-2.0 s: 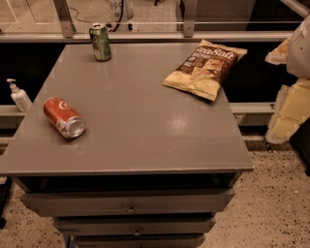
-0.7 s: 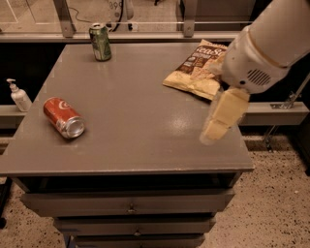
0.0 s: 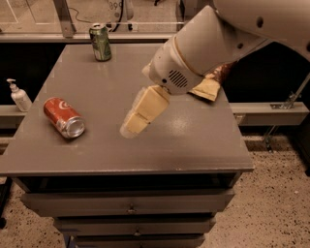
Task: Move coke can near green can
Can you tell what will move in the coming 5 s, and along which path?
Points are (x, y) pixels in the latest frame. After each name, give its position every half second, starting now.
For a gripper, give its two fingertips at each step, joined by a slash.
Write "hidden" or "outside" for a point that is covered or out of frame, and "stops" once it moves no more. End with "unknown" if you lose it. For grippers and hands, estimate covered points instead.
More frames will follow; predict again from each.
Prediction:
red coke can: (64, 118) (64, 118) (64, 118) (64, 118) (64, 118) (64, 118) (64, 118) (63, 115) (62, 113) (73, 101) (98, 75)
robot gripper with yellow fingers: (126, 134)/(144, 71) (123, 134)/(141, 71) (100, 135)/(122, 73) (74, 131)/(101, 71) (53, 129)/(85, 70) (44, 136)/(78, 80) (39, 141)/(74, 88) (46, 132)/(70, 99) (50, 126)/(68, 104) (64, 112)/(80, 91) (92, 85)/(105, 63)

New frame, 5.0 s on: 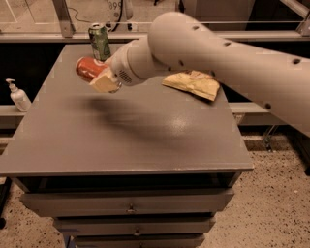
red coke can: (98, 75) (94, 65) (103, 56) (114, 46) (115, 46) (117, 46) (120, 40) (111, 52) (102, 64) (99, 65) (99, 62)
robot gripper with yellow fingers: (92, 85)/(105, 63) (88, 75)/(101, 52) (98, 67)/(110, 43) (110, 58)/(119, 34) (114, 58)/(119, 34) (117, 57)/(120, 33) (122, 50)/(123, 27) (114, 62)/(113, 39) (107, 74)/(103, 51) (104, 75)/(99, 52) (104, 73)/(99, 50)

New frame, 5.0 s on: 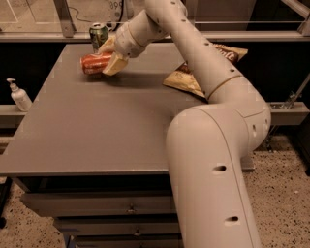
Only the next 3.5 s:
red coke can: (99, 62) (101, 59) (103, 59) (102, 60) (103, 62) (104, 63) (104, 62) (105, 59)
robot gripper with yellow fingers: (104, 73)/(99, 50) (106, 69)/(101, 48) (108, 68)/(103, 46) (108, 70)/(103, 48) (112, 77)/(104, 41) (117, 81)/(107, 32) (122, 77)/(113, 27) (131, 74)/(126, 20)

